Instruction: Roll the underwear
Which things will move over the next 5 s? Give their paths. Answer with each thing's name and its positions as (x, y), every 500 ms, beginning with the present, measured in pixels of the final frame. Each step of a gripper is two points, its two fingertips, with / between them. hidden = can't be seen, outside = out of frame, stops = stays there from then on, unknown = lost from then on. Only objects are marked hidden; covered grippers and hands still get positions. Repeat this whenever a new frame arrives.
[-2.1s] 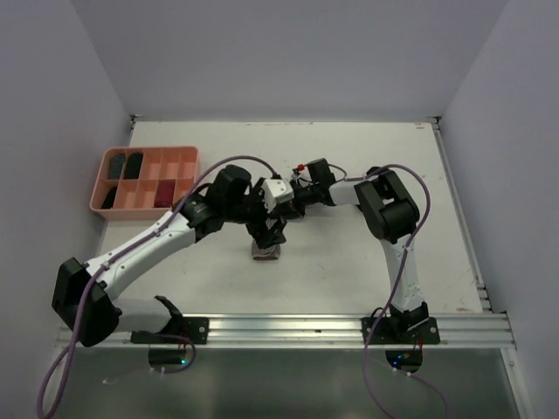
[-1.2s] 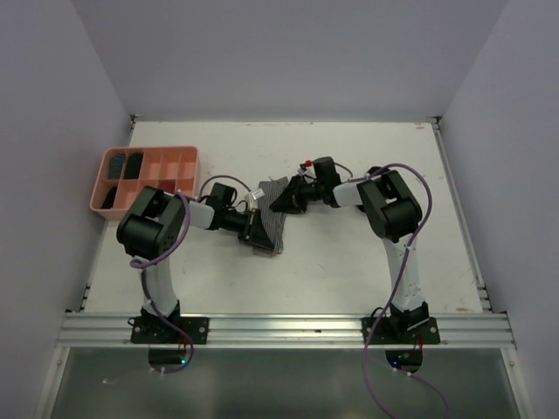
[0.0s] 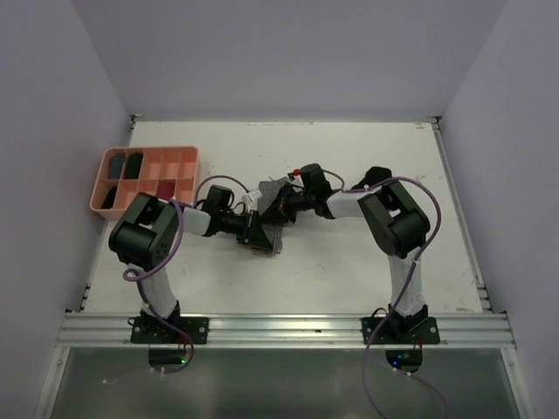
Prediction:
robot's left gripper: (270, 246)/(272, 247) (270, 246)/(272, 247) (270, 247)/(272, 247) (270, 247)/(272, 247) (270, 247)/(272, 247) (273, 230)/(280, 237) (250, 221)/(253, 236) (256, 235)/(253, 252) (263, 244)/(258, 261) stops
robot's right gripper: (259, 219)/(260, 220) (255, 219)/(256, 220) (253, 191)/(257, 198) (253, 189)/(258, 197) (251, 177)/(256, 185) (253, 177)/(258, 185) (260, 174)/(263, 176) (267, 237)/(271, 238) (271, 241)/(274, 243) (266, 226)/(269, 228) (270, 240)/(272, 242)

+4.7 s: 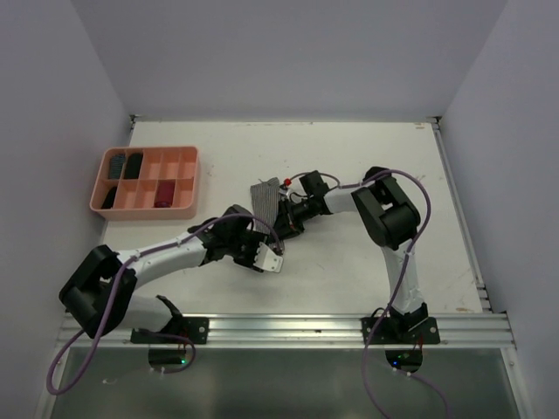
grey striped underwear: (267, 216) (267, 216) (268, 216) (274, 218) (276, 232) (275, 238) (275, 238) (275, 238) (272, 235) (268, 232) (268, 231)
robot's left gripper: (264, 243)/(260, 259) (265, 247)/(260, 261) (266, 251)/(266, 252) (272, 251)/(272, 251) (270, 263)/(270, 263) (270, 270)/(270, 270) (270, 270)/(270, 270) (269, 269)/(269, 269) (266, 254)/(267, 259) (238, 215)/(242, 228) (254, 247)/(253, 263)
robot's right gripper: (269, 239)/(272, 240) (270, 241)/(272, 242) (270, 241)/(272, 242) (294, 208)/(304, 209) (316, 221)/(321, 202) (294, 279)/(291, 256) (274, 283)/(272, 259) (272, 278)/(271, 265) (268, 265)/(268, 264) (265, 261)/(265, 261) (265, 257)/(265, 257)

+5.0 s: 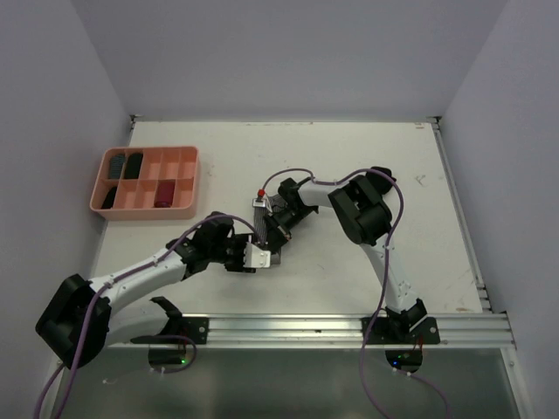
grey striped underwear: (268, 231) (268, 231) (269, 228) (276, 226) (273, 230) (267, 236) (261, 241) stops
robot's left gripper: (255, 246)/(254, 263) (259, 253)/(258, 264) (262, 259)/(262, 259) (273, 257)/(273, 258) (274, 257)/(274, 257) (266, 266)/(266, 266) (262, 271)/(262, 271) (261, 271)/(261, 271) (254, 257)/(256, 261) (224, 198)/(229, 206) (236, 231)/(239, 246)
robot's right gripper: (265, 257)/(265, 257) (264, 257)/(264, 257) (265, 251)/(268, 252) (293, 208)/(299, 202) (315, 232)/(319, 219) (293, 261)/(292, 244) (276, 280)/(271, 261) (268, 271)/(266, 266) (263, 269)/(263, 267) (264, 274)/(264, 271) (264, 269)/(264, 268)

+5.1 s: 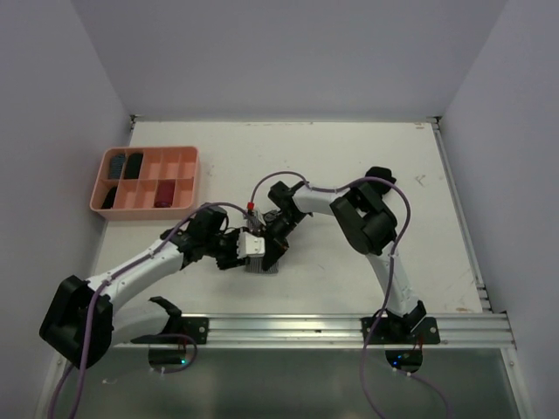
grey striped underwear: (261, 241) (262, 240) (263, 238) (271, 232) (273, 231) (273, 233) (271, 235) (268, 236) (265, 236) stops
robot's left gripper: (245, 247)/(245, 263) (259, 257)/(258, 273) (259, 265)/(259, 265) (267, 255)/(267, 256) (269, 251)/(269, 252) (269, 253)/(269, 253) (266, 259)/(267, 259) (262, 259)/(264, 260) (244, 208)/(250, 215) (214, 178)/(223, 195) (247, 240)/(247, 260)
robot's right gripper: (264, 268)/(264, 267) (263, 268)/(263, 267) (264, 264)/(265, 261) (297, 195)/(306, 184) (320, 182)/(335, 153) (288, 268)/(285, 241) (276, 263)/(273, 245) (270, 260)/(269, 255) (267, 260)/(266, 256) (266, 252)/(265, 249) (264, 249)/(263, 247)

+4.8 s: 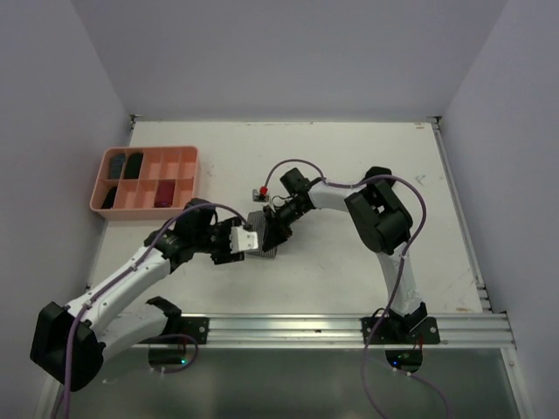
grey striped underwear: (262, 234) (263, 234) (266, 233) (275, 232) (280, 228) (279, 229) (279, 230) (276, 231) (269, 234) (261, 236) (260, 239)
robot's left gripper: (239, 234)/(241, 253) (251, 239)/(250, 260) (256, 250)/(256, 250) (263, 251)/(263, 251) (270, 243)/(270, 243) (270, 243)/(270, 244) (269, 248)/(269, 248) (267, 255)/(267, 255) (260, 253)/(265, 255) (209, 171)/(219, 179) (224, 210)/(230, 229)
robot's right gripper: (263, 250)/(263, 247) (264, 250)/(264, 248) (268, 248)/(268, 245) (289, 190)/(291, 179) (318, 218)/(319, 200) (283, 258)/(279, 240) (279, 255)/(276, 236) (278, 259)/(275, 243) (273, 256)/(271, 251) (268, 256)/(266, 250) (262, 250)/(261, 247)

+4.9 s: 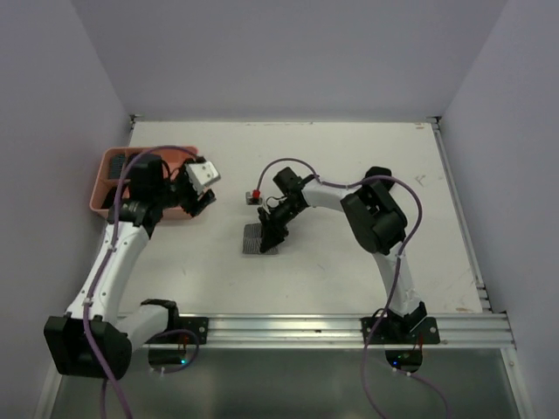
grey striped underwear: (260, 238) (260, 240) (260, 241) (263, 241) (268, 244) (272, 243) (270, 245) (268, 248) (265, 249) (258, 248) (256, 248)
robot's left gripper: (205, 180)/(215, 198) (247, 242)/(247, 263) (256, 243)/(254, 261) (259, 246)/(259, 254) (260, 251)/(260, 259) (267, 249)/(267, 253) (266, 252)/(267, 253) (262, 258)/(264, 258) (260, 258)/(262, 259) (250, 242)/(255, 247) (203, 154)/(221, 179)
robot's right gripper: (261, 251)/(261, 247) (261, 250)/(260, 248) (262, 251)/(261, 250) (265, 253)/(265, 251) (270, 238)/(270, 234) (305, 207)/(306, 199) (289, 254)/(286, 238) (278, 260)/(273, 242) (270, 261)/(267, 251) (262, 254)/(260, 249) (259, 249)/(258, 245)

